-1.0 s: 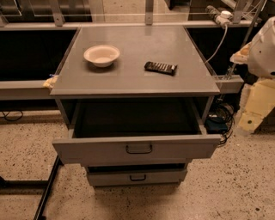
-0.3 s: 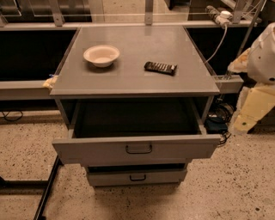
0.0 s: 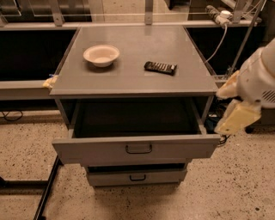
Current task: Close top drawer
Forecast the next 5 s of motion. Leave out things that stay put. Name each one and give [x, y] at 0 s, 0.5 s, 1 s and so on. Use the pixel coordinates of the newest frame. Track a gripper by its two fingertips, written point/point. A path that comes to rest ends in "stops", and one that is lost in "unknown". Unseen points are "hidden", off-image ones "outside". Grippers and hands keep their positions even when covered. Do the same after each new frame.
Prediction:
gray drawer with black handle: [137, 131] [137, 131] [137, 131] [137, 131] [137, 131] [137, 131] [137, 131] [137, 126] [137, 122] [136, 116] [136, 109]
white gripper with yellow fingers: [217, 95]/[216, 131] [195, 132]/[196, 143] [181, 154]/[181, 159] [179, 157]/[180, 163] [178, 161]/[178, 166] [175, 160]/[175, 166] [168, 152]/[168, 157] [165, 144]/[166, 149] [164, 136]/[164, 142] [166, 130]/[167, 136] [169, 125]/[170, 130]

